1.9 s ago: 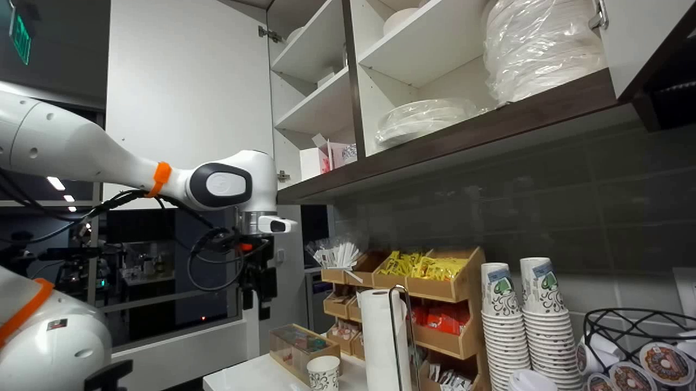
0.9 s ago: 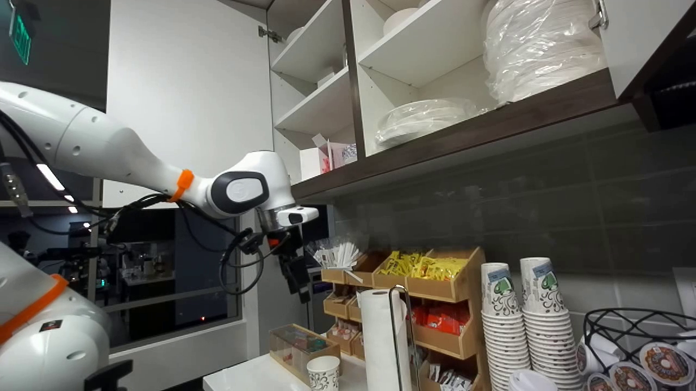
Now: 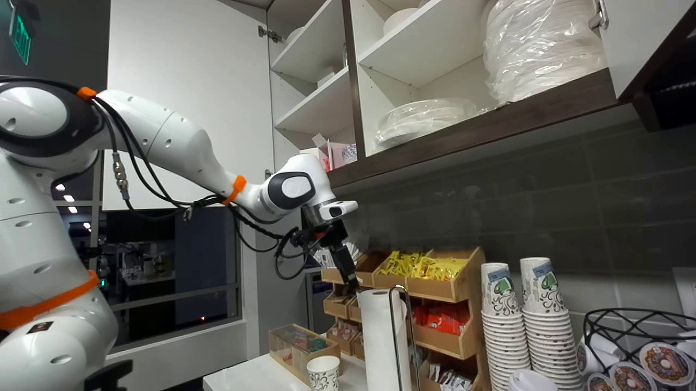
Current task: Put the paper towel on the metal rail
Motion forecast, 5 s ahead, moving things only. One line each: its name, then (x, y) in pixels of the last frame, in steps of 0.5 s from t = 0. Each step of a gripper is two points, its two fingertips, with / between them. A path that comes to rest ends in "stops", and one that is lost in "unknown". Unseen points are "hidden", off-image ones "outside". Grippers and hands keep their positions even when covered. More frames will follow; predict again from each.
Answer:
white paper towel roll: (385, 351) (385, 351) (385, 351) (385, 351) (385, 351) (386, 350) (387, 349) (387, 344) (387, 328) (386, 313) (380, 303)
gripper: (356, 287)/(348, 282) (371, 291)/(365, 284) (383, 292)/(375, 285) (388, 298)/(379, 290) (390, 303)/(383, 298) (389, 304)/(386, 302) (388, 304)/(386, 302) (385, 294)/(383, 292) (381, 276)/(379, 274) (382, 253)/(380, 253) (378, 236)/(376, 236)

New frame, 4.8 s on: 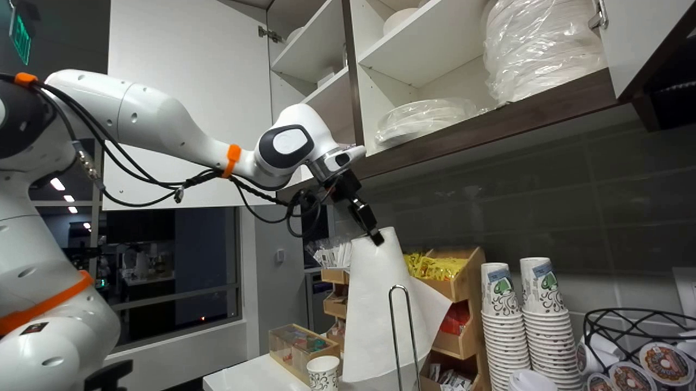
white paper towel roll: (385, 307) (371, 296) (362, 283) (354, 270) (355, 257) (355, 245) (359, 235) (356, 246) (356, 258) (358, 269) (363, 283)
gripper: (381, 242)/(379, 242) (374, 224)/(372, 224) (370, 196)/(369, 197) (359, 175)/(359, 178) (365, 157)/(365, 160) (365, 143)/(365, 146) (369, 131)/(370, 135) (368, 140)/(370, 144) (370, 150)/(372, 154) (374, 162)/(376, 165) (380, 177)/(381, 179)

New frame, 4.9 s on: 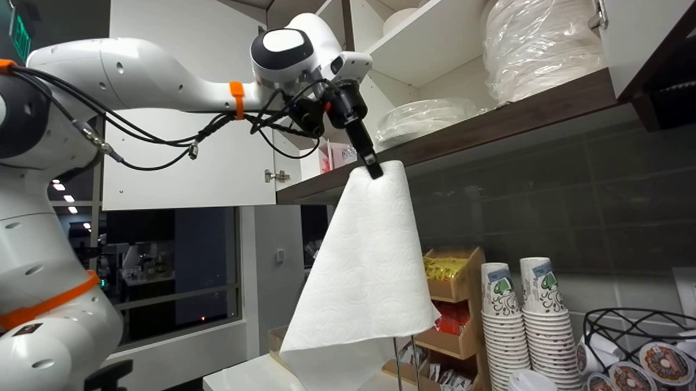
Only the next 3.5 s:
white paper towel roll: (362, 281) (366, 291) (368, 305) (370, 315) (372, 321) (374, 327) (388, 351) (397, 366)
gripper: (379, 175)/(380, 177) (381, 187)/(382, 188) (385, 204)/(386, 205) (386, 216)/(387, 216) (388, 220)/(389, 221) (390, 230)/(391, 231) (389, 231)/(391, 232) (385, 226)/(387, 226)

